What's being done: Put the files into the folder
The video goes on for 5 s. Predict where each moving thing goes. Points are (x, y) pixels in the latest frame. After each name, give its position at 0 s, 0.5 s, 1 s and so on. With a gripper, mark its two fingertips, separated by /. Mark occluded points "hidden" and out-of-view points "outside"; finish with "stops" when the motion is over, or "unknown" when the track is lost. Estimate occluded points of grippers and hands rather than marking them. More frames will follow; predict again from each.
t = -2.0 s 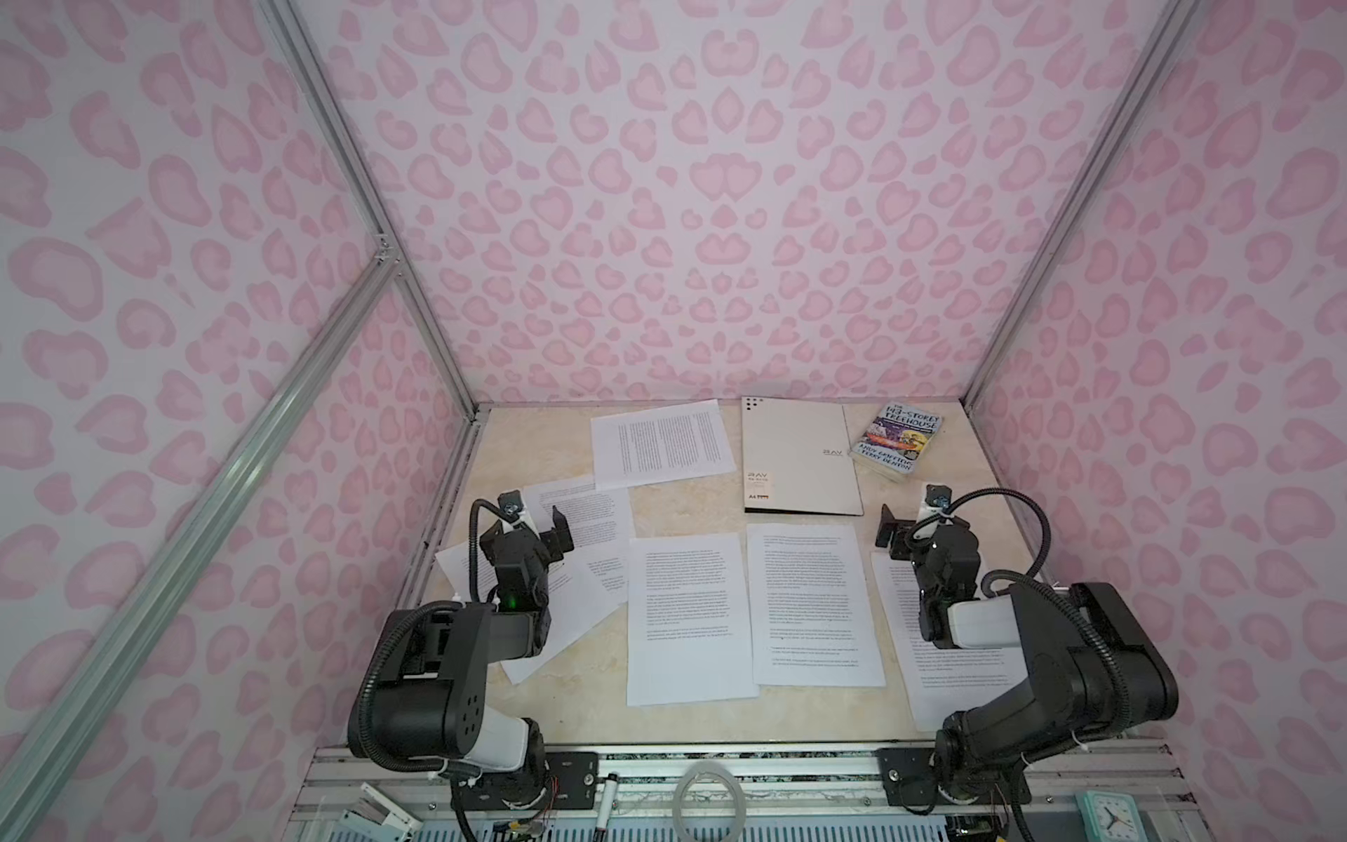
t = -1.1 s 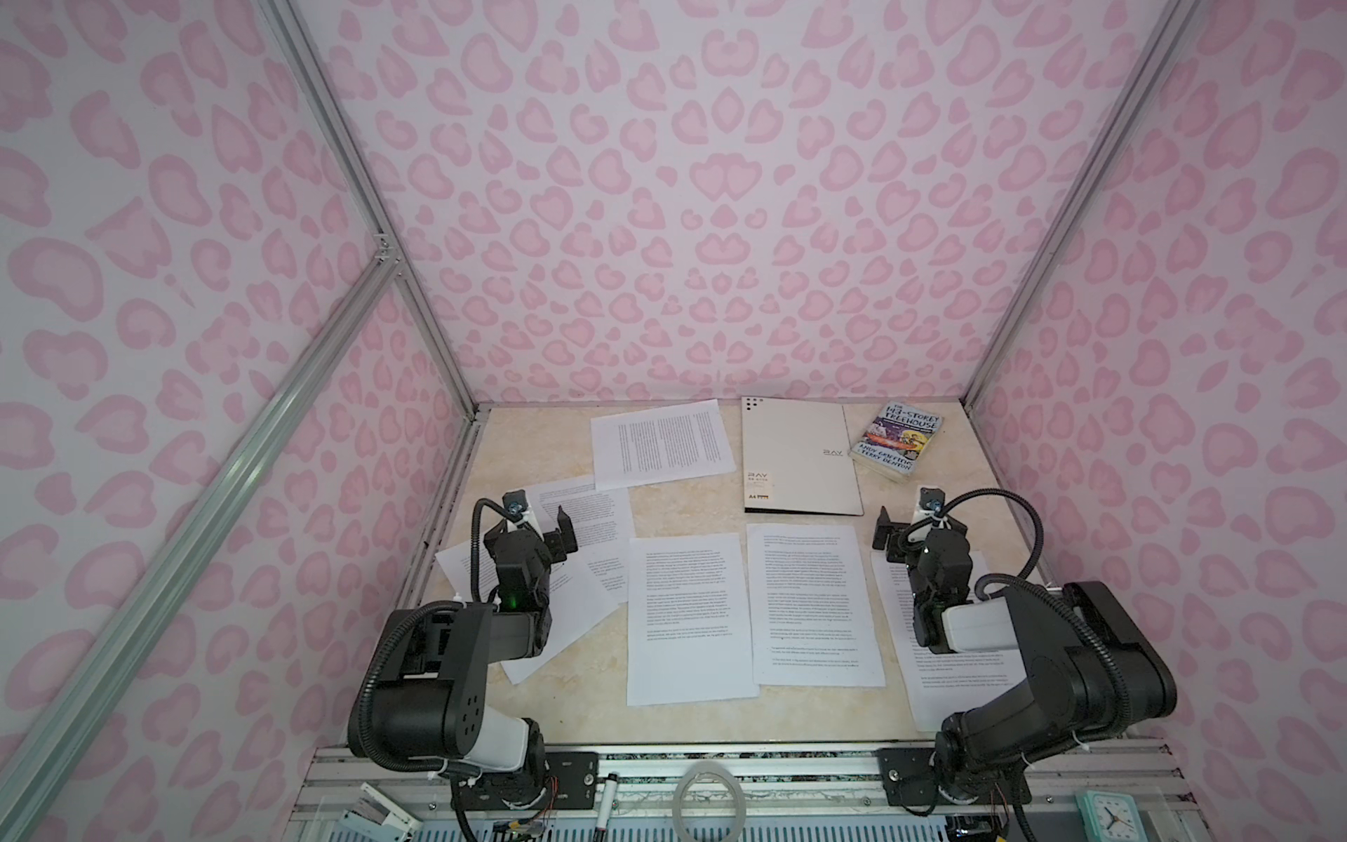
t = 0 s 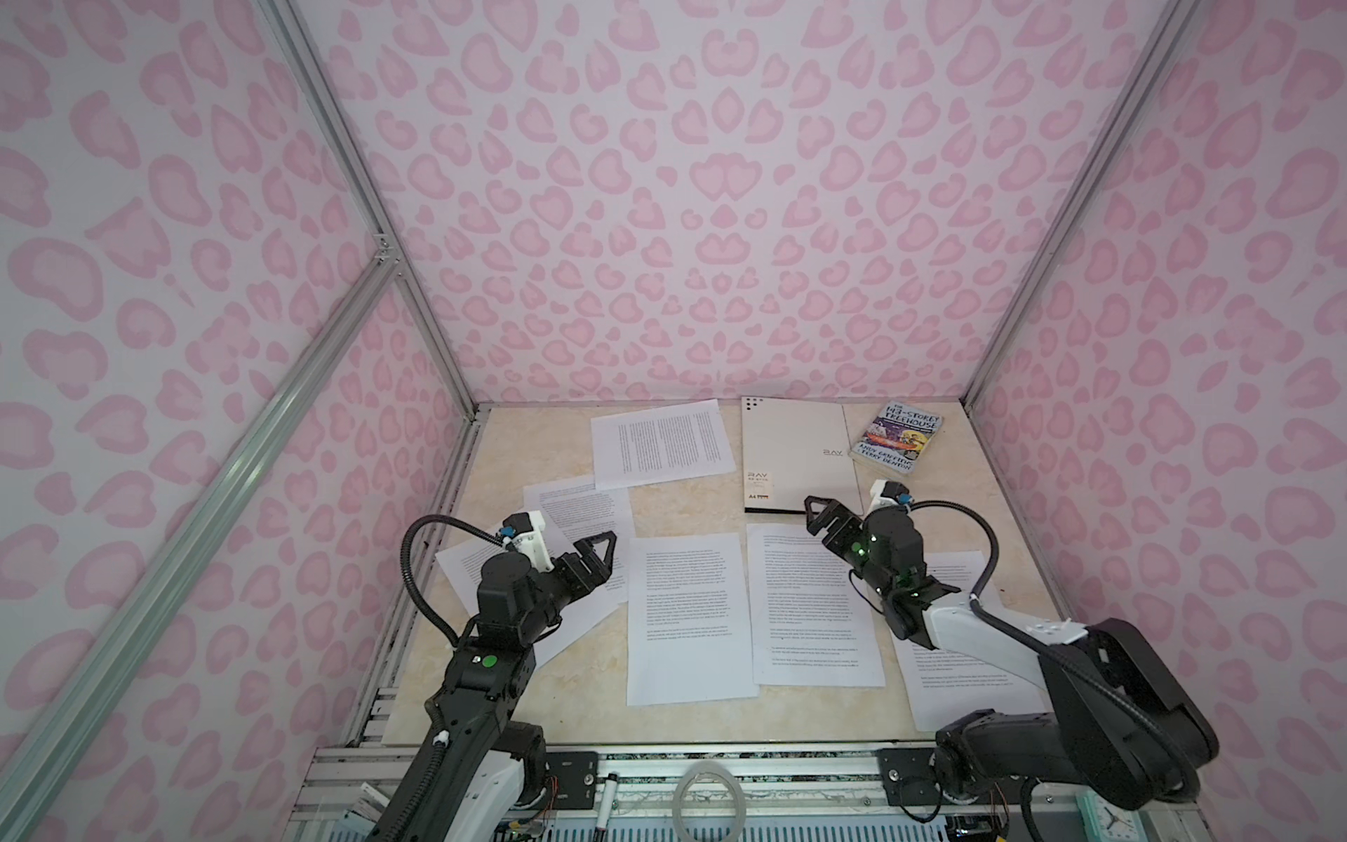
beige folder with black inside: (800, 455) (800, 455) (800, 454) (800, 453) (800, 442) (785, 446) (776, 434) (758, 423) (760, 474) (751, 484) (742, 500)
robot's right gripper: (808, 500)/(839, 524) (771, 500)/(779, 525) (777, 490)/(778, 513) (788, 484)/(787, 501) (791, 471)/(790, 482) (771, 484)/(771, 485) (765, 472)/(765, 472) (749, 465)/(750, 465) (728, 504)/(728, 504) (718, 521)/(718, 521) (687, 549)/(715, 533)

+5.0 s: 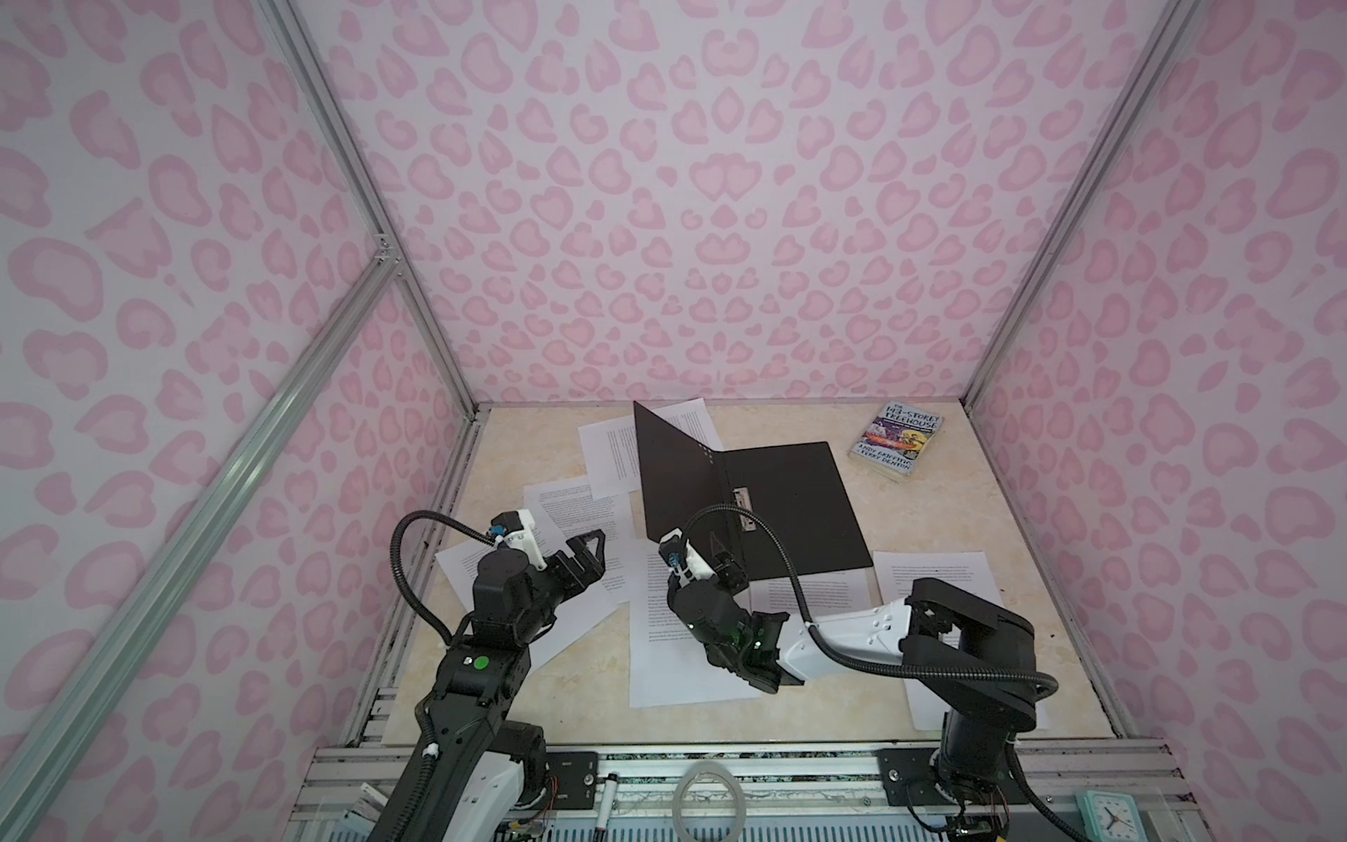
printed paper sheet: (648, 446) (648, 446) (648, 446) (648, 446) (648, 446) (648, 446) (649, 446) (657, 445) (676, 448) stops
robot's left gripper: (561, 553)/(600, 532) (549, 553)/(591, 531) (647, 550)/(684, 533) (656, 558)/(693, 542) (652, 562)/(689, 545) (651, 562)/(689, 544) (649, 561)/(687, 542) (645, 560)/(685, 541) (645, 558)/(685, 540) (647, 554)/(686, 536) (649, 542)/(685, 524)
robot's right gripper: (685, 552)/(714, 534) (661, 548)/(698, 521) (762, 492)/(790, 493) (748, 520)/(766, 522) (740, 521)/(751, 523) (743, 524)/(747, 524) (747, 525)/(747, 525) (753, 527)/(754, 527) (761, 512)/(782, 513) (781, 525)/(807, 530) (766, 501)/(790, 506)

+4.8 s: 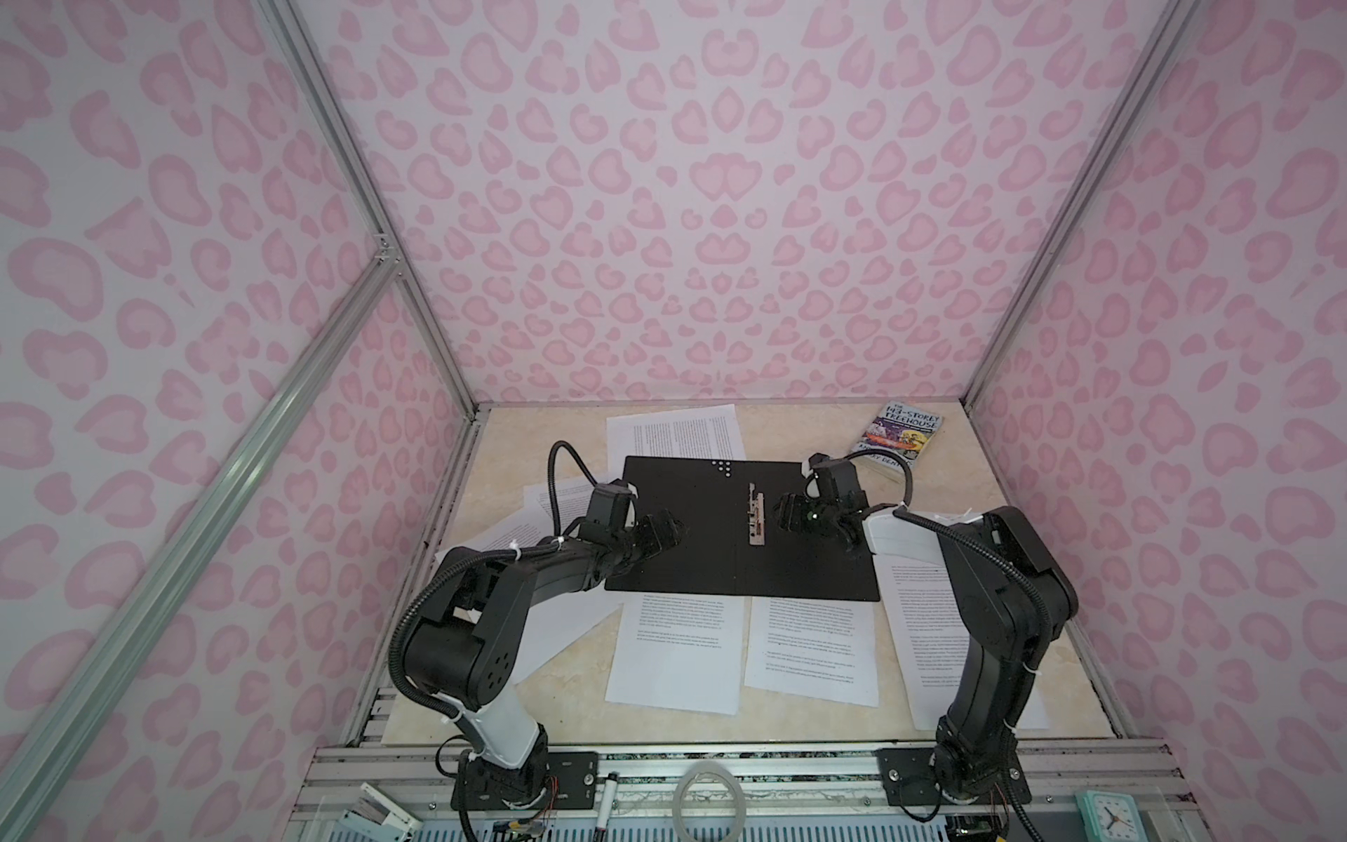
beige folder with black inside: (745, 526) (745, 526) (745, 526) (745, 523) (739, 510) (735, 501) stops
printed paper sheet: (682, 623) (682, 623) (682, 623) (684, 618) (685, 600) (686, 587) (686, 587) (685, 587) (680, 577) (652, 575) (673, 520)
printed paper sheet: (812, 615) (812, 615) (812, 614) (810, 607) (804, 591) (800, 579) (800, 579) (797, 580) (794, 579) (786, 582) (781, 587)
robot's left gripper: (645, 548)/(683, 529) (656, 536)/(693, 520) (673, 604)/(713, 597) (682, 600)/(721, 588) (674, 567)/(714, 555) (603, 644)/(646, 623) (630, 643)/(666, 621) (636, 644)/(659, 625) (637, 616)/(638, 615) (617, 600)/(618, 599) (658, 480)/(660, 479)
robot's right gripper: (772, 511)/(797, 516) (784, 479)/(812, 486) (808, 566)/(845, 578) (799, 582)/(836, 595) (784, 549)/(819, 560) (731, 592)/(765, 585) (717, 603)/(748, 596) (713, 603)/(743, 597) (742, 577)/(779, 572) (776, 565)/(817, 566) (798, 552)/(841, 557)

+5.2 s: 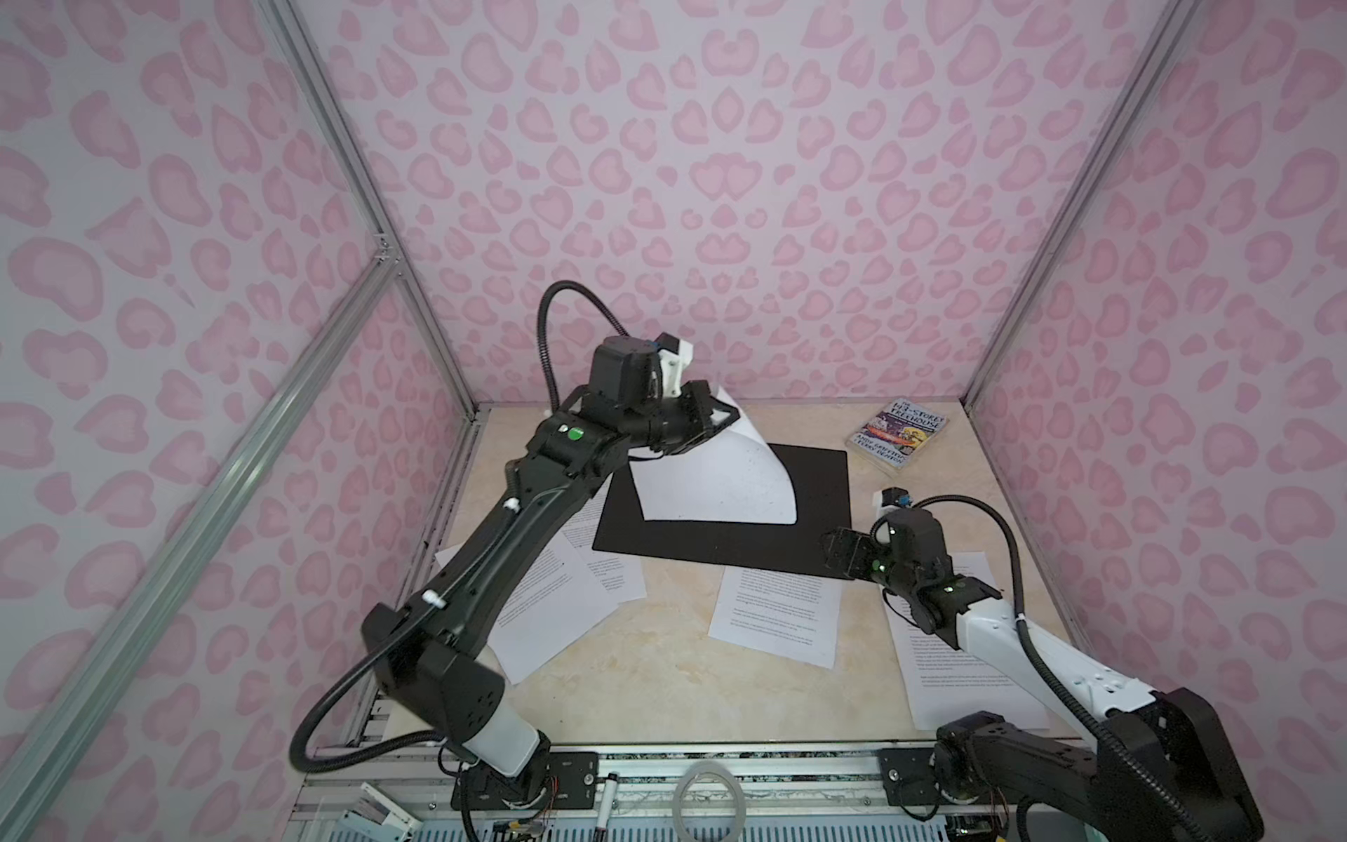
printed paper sheet: (711, 465) (787, 448) (760, 478) (737, 493) (718, 505) (730, 504) (783, 500) stops
robot's left gripper: (741, 411)/(742, 410) (757, 445)/(758, 444) (687, 528)/(687, 527) (672, 541)/(672, 540) (670, 543)/(671, 542) (669, 548)/(682, 535) (666, 518)/(696, 499) (662, 535)/(695, 520) (669, 545)/(702, 529) stops
robot's right gripper: (824, 535)/(869, 547) (849, 518)/(891, 535) (797, 514)/(832, 527) (754, 517)/(783, 529) (741, 521)/(754, 528) (754, 520)/(754, 520) (823, 524)/(824, 524) (834, 526)/(835, 526) (829, 520)/(830, 520) stops

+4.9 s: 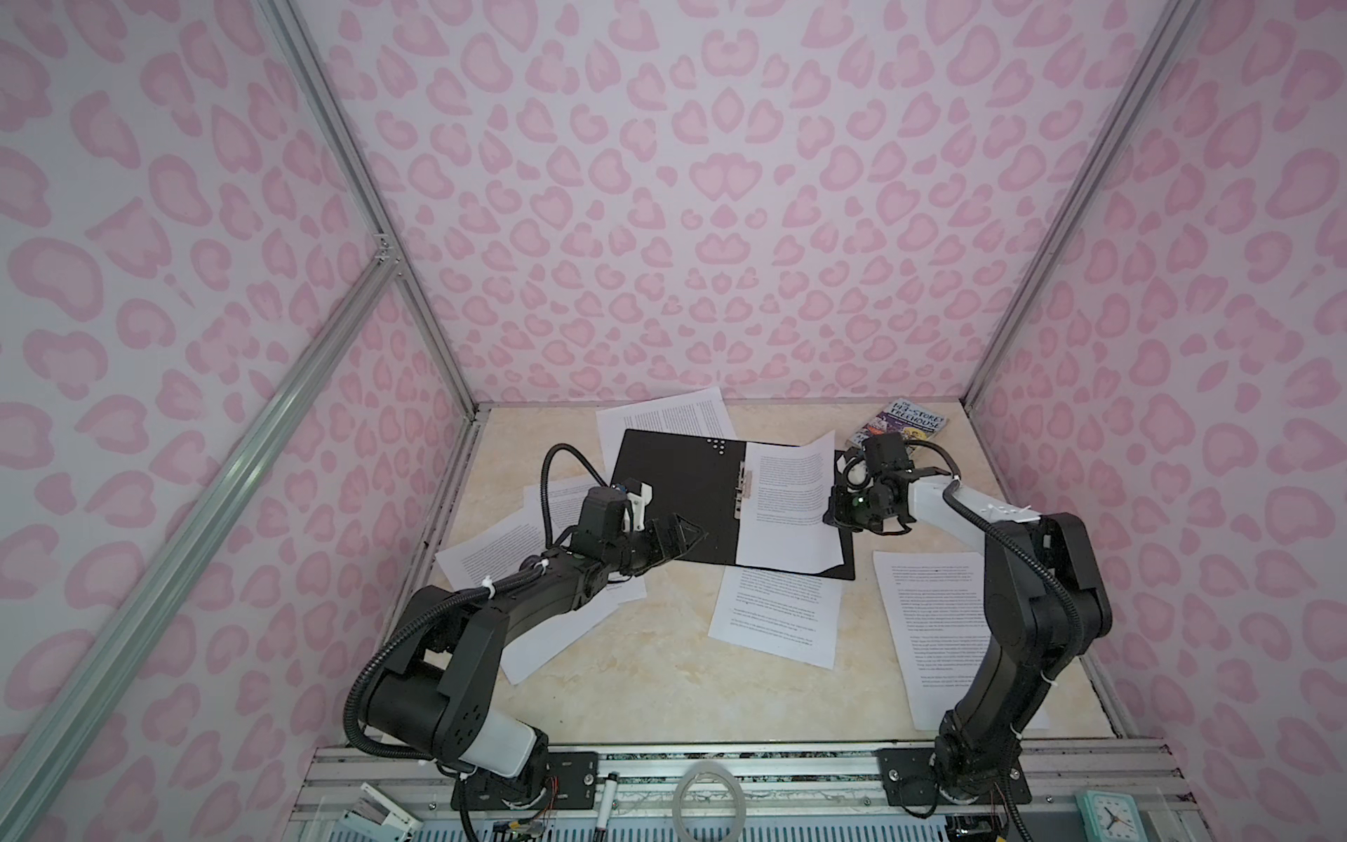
robot's left gripper: (671, 548)/(703, 532) (671, 550)/(703, 533) (672, 549)/(704, 532) (691, 566)/(727, 556) (718, 617)/(754, 613) (723, 635)/(752, 617) (730, 636)/(754, 610) (729, 607)/(750, 580) (728, 610)/(742, 593) (737, 611)/(737, 610) (724, 610)/(725, 610)
robot's right gripper: (824, 519)/(825, 519) (823, 519)/(825, 519) (816, 517)/(840, 522) (829, 524)/(866, 529) (809, 588)/(840, 596) (804, 594)/(832, 602) (809, 603)/(839, 612) (810, 606)/(841, 614) (814, 605)/(845, 614) (818, 596)/(852, 605) (842, 564)/(884, 576)

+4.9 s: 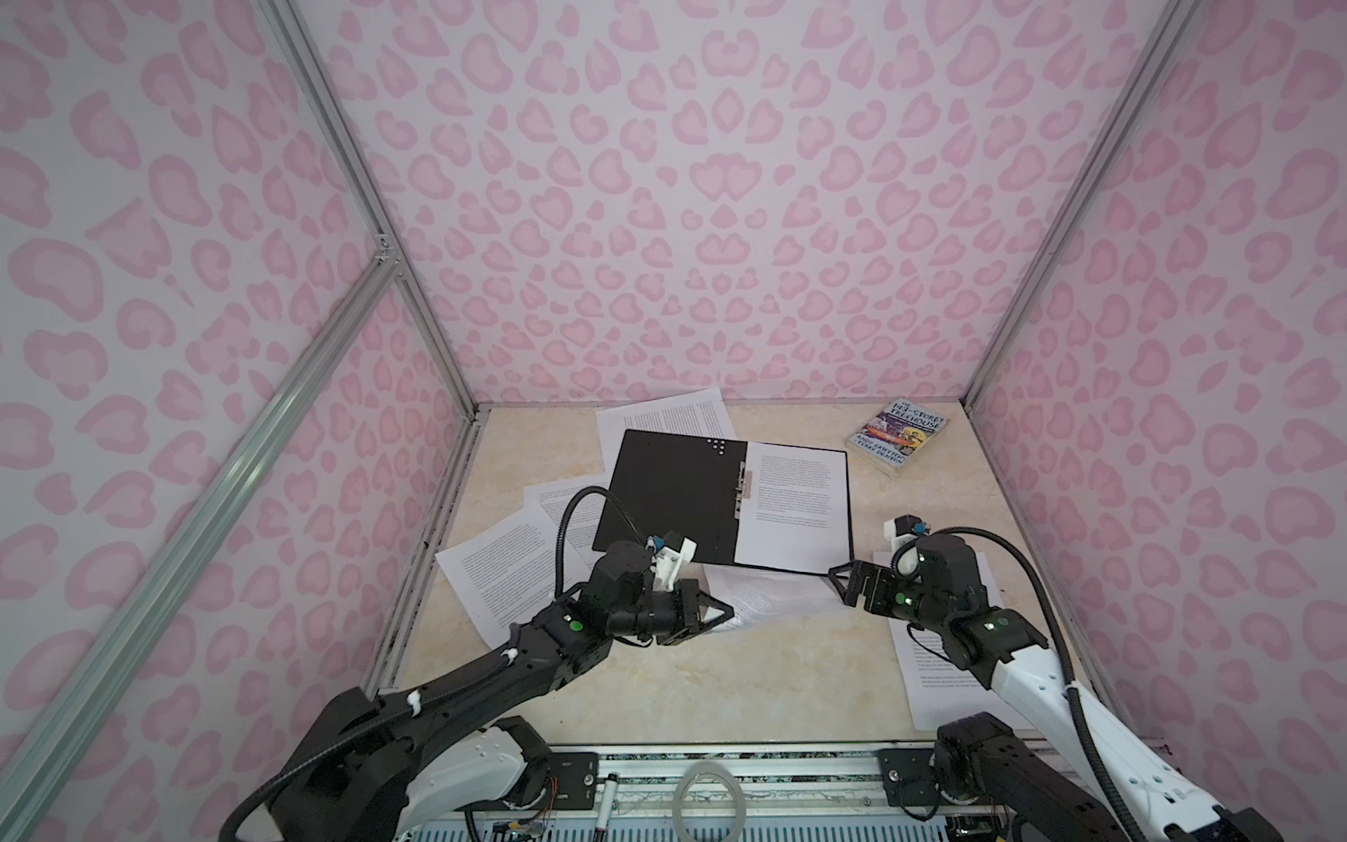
printed paper sheet: (772, 573) (777, 530) (753, 459) (722, 483) (714, 496) (712, 497) (763, 505) (799, 510) stops
robot's left gripper: (731, 611)/(732, 611) (719, 565)/(719, 565) (712, 487)/(713, 486) (684, 512)/(684, 511) (677, 527)/(678, 526) (677, 527)/(678, 527) (677, 526)/(698, 496) (691, 527)/(716, 509) (693, 538)/(719, 519) stops
robot's right gripper: (832, 572)/(873, 582) (860, 546)/(904, 560) (855, 530)/(897, 547) (793, 494)/(830, 506) (748, 493)/(780, 502) (741, 506)/(751, 510) (781, 497)/(781, 497) (847, 532)/(847, 533) (834, 515)/(835, 516) (829, 513)/(830, 514) (823, 512)/(846, 521)

